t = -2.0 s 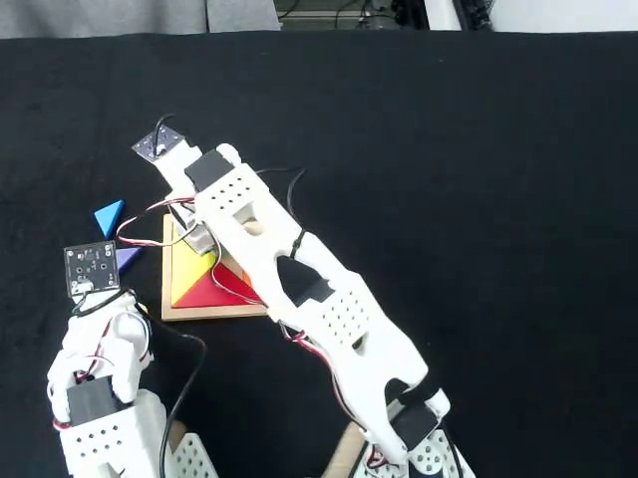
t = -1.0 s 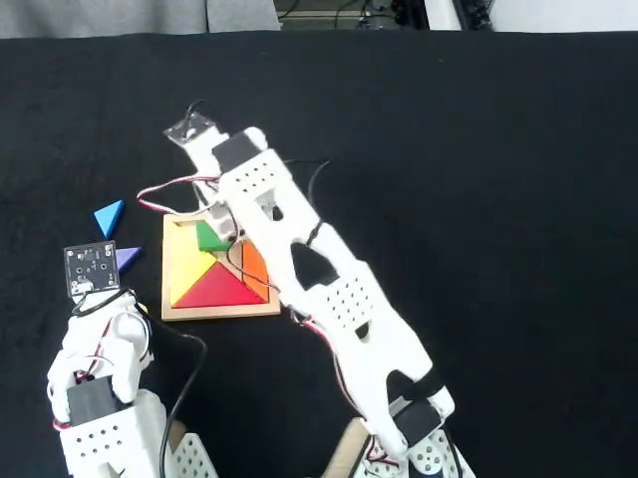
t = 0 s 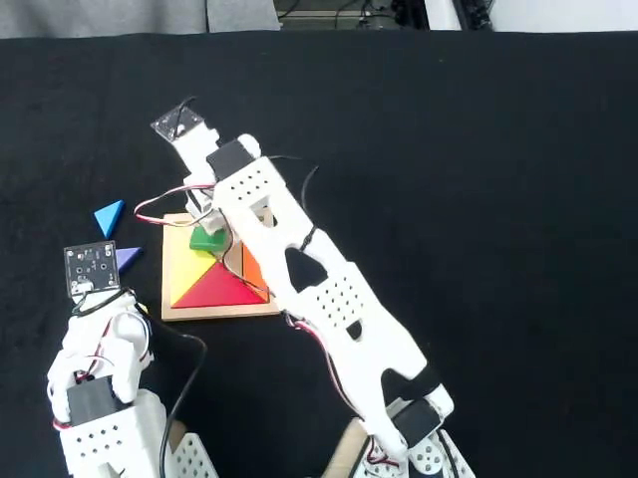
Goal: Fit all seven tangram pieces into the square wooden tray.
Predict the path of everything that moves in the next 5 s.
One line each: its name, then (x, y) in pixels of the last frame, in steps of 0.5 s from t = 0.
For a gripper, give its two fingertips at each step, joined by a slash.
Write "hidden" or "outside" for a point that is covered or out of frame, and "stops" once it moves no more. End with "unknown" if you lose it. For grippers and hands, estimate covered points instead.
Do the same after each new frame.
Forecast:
green square piece: (208, 236) (207, 238) (222, 235) (233, 232) (232, 236) (227, 245) (226, 242) (222, 240) stops
right gripper: (214, 232)/(226, 224) (220, 218)/(232, 211) (197, 243)/(209, 234) (219, 223)/(231, 216) (230, 225)/(242, 218) (219, 242)/(231, 233) (233, 250)/(245, 241) (235, 249)/(247, 240) (227, 250)/(239, 241) (219, 242)/(231, 233) (212, 233)/(223, 224)

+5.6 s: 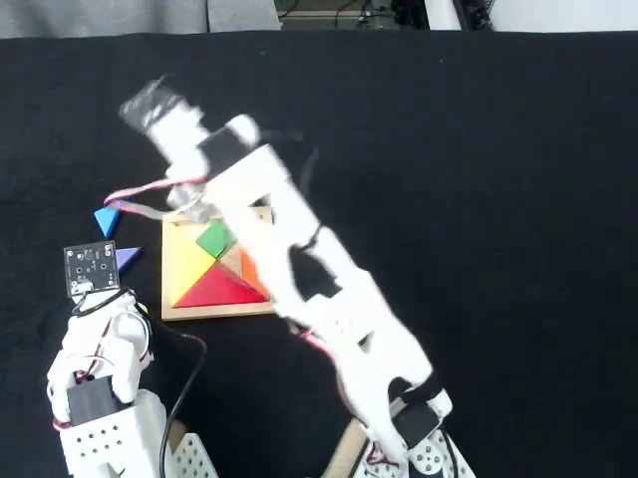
small blue triangle piece: (109, 217) (109, 217) (109, 217) (110, 217) (111, 216) (107, 223) (99, 231) (95, 238) (92, 240) (87, 243) (87, 243)
left gripper: (143, 311)/(133, 313) (132, 304)/(122, 306) (101, 247)/(88, 248) (121, 224)/(103, 221) (140, 206)/(118, 201) (132, 209)/(110, 202) (91, 214)/(73, 206) (86, 218)/(68, 209) (83, 230)/(66, 219) (60, 249)/(46, 236) (90, 240)/(72, 225)
right gripper: (202, 221)/(214, 212) (301, 169)/(314, 164) (343, 218)/(356, 213) (342, 235)/(354, 230) (341, 250)/(353, 245) stops

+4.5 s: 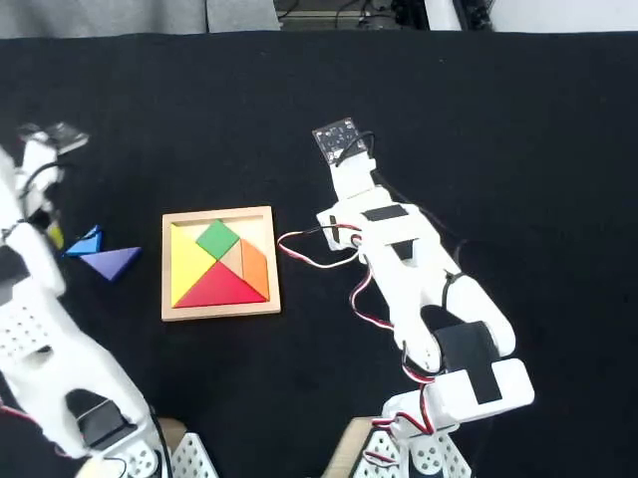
small blue triangle piece: (87, 243) (87, 243) (88, 243) (88, 241) hidden (89, 238) (88, 237) (88, 234) (123, 211) (158, 189) hidden
left gripper: (60, 249)/(46, 236) (90, 240)/(72, 225) (105, 252)/(84, 233) (102, 253)/(83, 234) (106, 254)/(88, 235) (105, 255)/(86, 235) (101, 253)/(83, 232) (102, 250)/(85, 229) (130, 230)/(119, 207) (158, 210)/(153, 185) (186, 231)/(185, 204)
right gripper: (340, 251)/(352, 246) (340, 251)/(352, 246) (340, 251)/(352, 246) (340, 251)/(352, 246) (340, 251)/(352, 246) (340, 251)/(352, 246) (340, 251)/(352, 246) (340, 251)/(352, 246) (345, 250)/(357, 245) (350, 248)/(362, 244) (354, 247)/(366, 243)

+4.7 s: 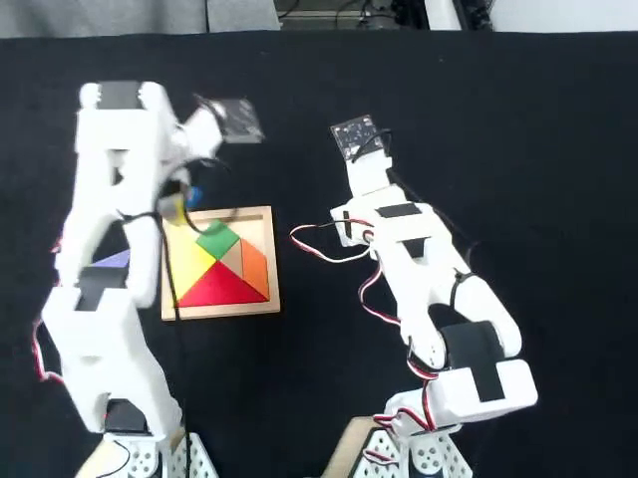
small blue triangle piece: (187, 198) hidden (195, 220) (195, 225) stops
purple triangle piece: (112, 269) (112, 269) (112, 269) (112, 269) (112, 269) (112, 269) (113, 269) (115, 268) (116, 268) (121, 266) (130, 265)
left gripper: (183, 221)/(181, 194) (188, 237)/(188, 211) (192, 240)/(191, 214) (195, 246)/(192, 217) (170, 263)/(164, 232) (138, 284)/(127, 249) (122, 297)/(106, 259) (129, 299)/(107, 259) (129, 303)/(106, 258) (122, 287)/(108, 259) (120, 270)/(111, 250)

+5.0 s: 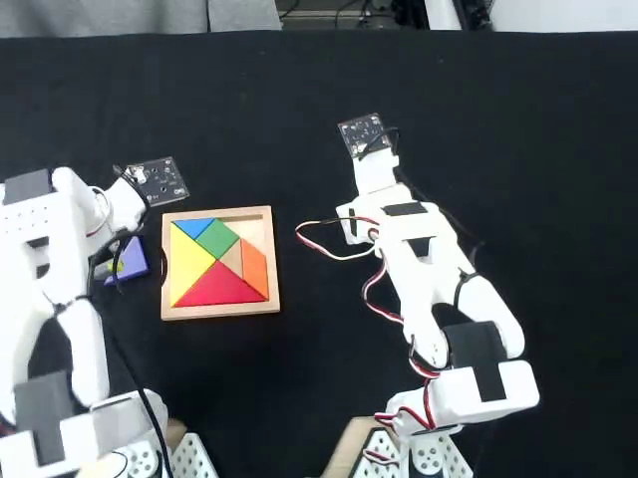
left gripper: (120, 270)/(111, 250) (149, 272)/(122, 249) (161, 274)/(124, 250) (159, 274)/(122, 250) (157, 271)/(122, 250) (148, 264)/(117, 245) (152, 257)/(117, 242) (157, 258)/(118, 242) (157, 263)/(117, 245) (152, 272)/(117, 249) (148, 280)/(116, 251)

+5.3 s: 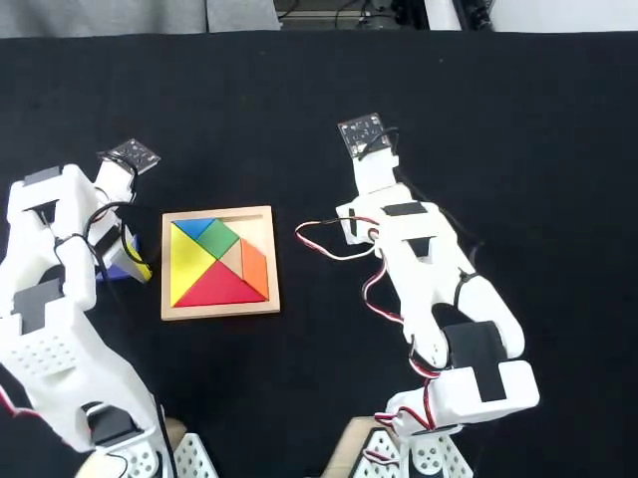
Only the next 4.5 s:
purple triangle piece: (123, 263) (123, 255) (147, 238) (227, 242) (247, 240) (259, 237) stops
left gripper: (148, 281)/(116, 252) (143, 271)/(118, 247) (169, 247)/(142, 231) (250, 219)/(220, 232) (259, 216)/(235, 236) (267, 214)/(243, 237) (286, 211)/(250, 235) (304, 206)/(265, 229) (289, 200)/(252, 223) (306, 211)/(267, 228)
right gripper: (357, 246)/(369, 242) (357, 246)/(369, 242) (358, 246)/(370, 242) (368, 242)/(380, 239) (374, 240)/(386, 237) (374, 240)/(386, 237) (377, 240)/(389, 237) (385, 235)/(397, 233) stops

